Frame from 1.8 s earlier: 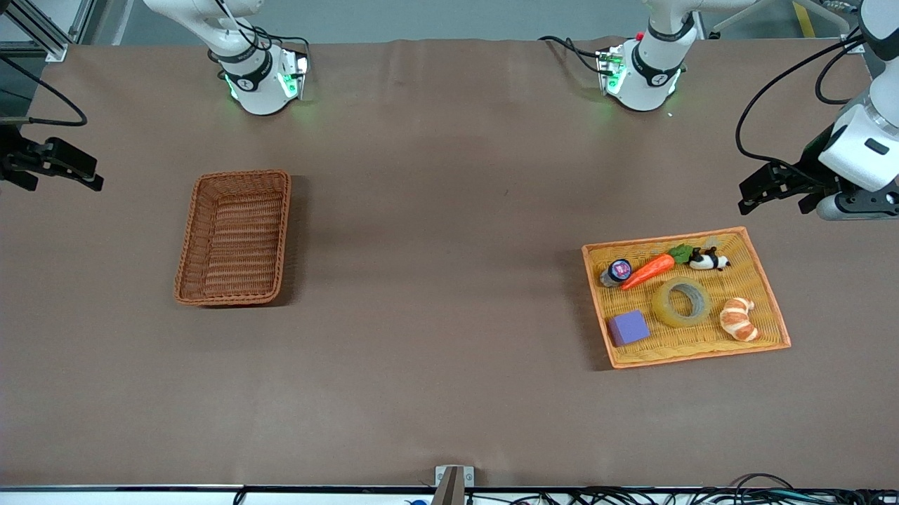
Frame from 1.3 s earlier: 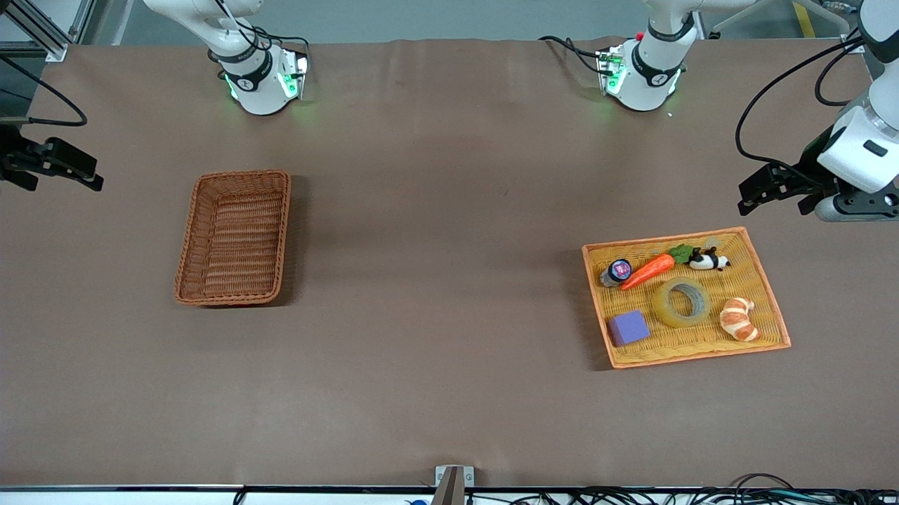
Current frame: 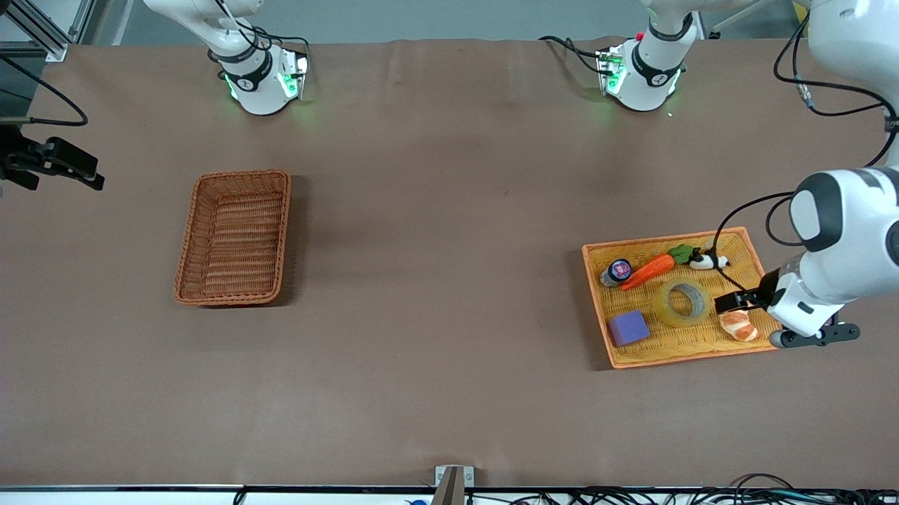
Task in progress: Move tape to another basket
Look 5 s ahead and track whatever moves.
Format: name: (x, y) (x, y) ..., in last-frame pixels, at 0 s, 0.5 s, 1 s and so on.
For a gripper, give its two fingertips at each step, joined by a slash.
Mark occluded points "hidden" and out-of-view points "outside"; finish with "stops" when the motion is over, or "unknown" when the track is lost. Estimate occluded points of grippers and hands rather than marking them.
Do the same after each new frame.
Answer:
yellowish tape roll: (681, 302) (681, 302) (681, 302) (681, 302) (680, 314) (646, 306) hidden (444, 251) (434, 256) (422, 262) (417, 265)
robot's left gripper: (719, 310)/(761, 304) (698, 311)/(736, 306) (681, 309)/(717, 305) (684, 311)/(704, 307) (690, 317)/(698, 316) (698, 318)/(708, 318) (570, 290)/(579, 293) (469, 256)/(477, 259) (431, 269)/(439, 271) (421, 273)/(443, 283) (494, 279)/(540, 289)

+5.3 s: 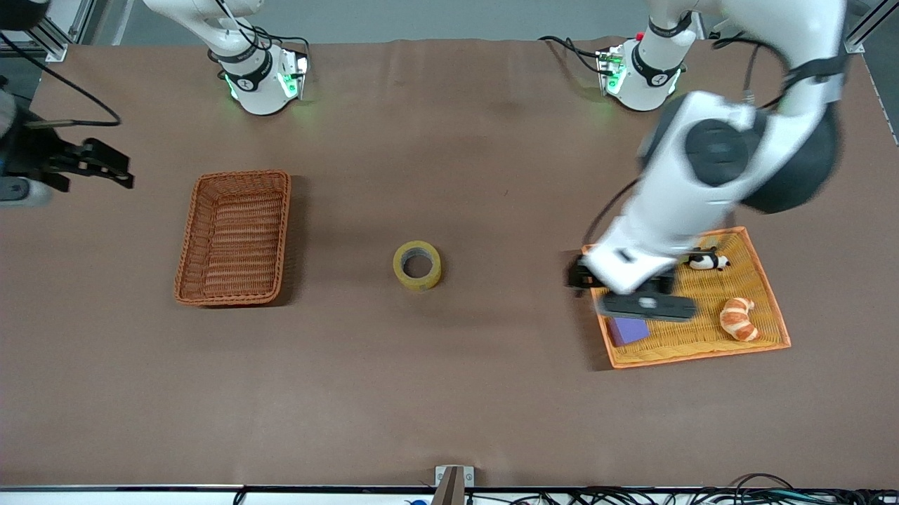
yellowish tape roll: (417, 265) (417, 265) (417, 265) (417, 265) (417, 265) (417, 265) (417, 265) (419, 268) (375, 260) (315, 249) (254, 237)
robot's left gripper: (583, 293)/(636, 297) (676, 276)/(733, 280) (720, 252)/(776, 251) (735, 221)/(788, 220) (730, 221)/(784, 221) (727, 219)/(782, 220) (726, 218)/(781, 219) (725, 217)/(780, 219) (721, 214)/(776, 216) (724, 204)/(780, 206) (727, 200)/(783, 202)
robot's right gripper: (73, 187)/(132, 183) (163, 227)/(213, 219) (292, 228)/(334, 224) (357, 250)/(395, 252) (381, 262)/(418, 264) (381, 265)/(418, 265) (386, 267)/(416, 268) (398, 271)/(406, 271) (369, 276)/(378, 277) (254, 261)/(265, 261) (196, 247)/(206, 246)

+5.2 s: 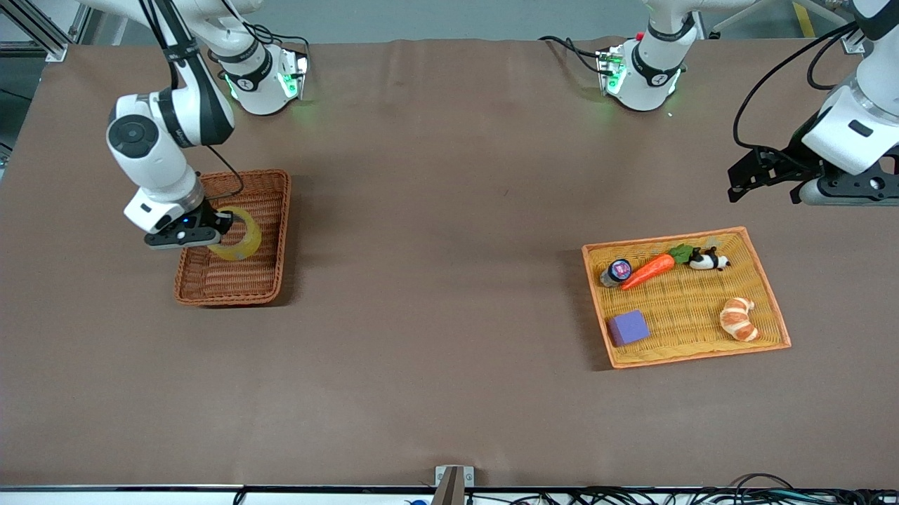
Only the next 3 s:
robot's left gripper: (731, 198)/(788, 200) (742, 196)/(799, 196) (748, 197)/(805, 196) (749, 193)/(805, 191) stops
robot's right gripper: (206, 241)/(216, 240) (211, 242)/(220, 241) (206, 247)/(229, 243) (161, 261)/(204, 258) (112, 245)/(163, 246) (31, 197)/(93, 202) (15, 165)/(78, 171)

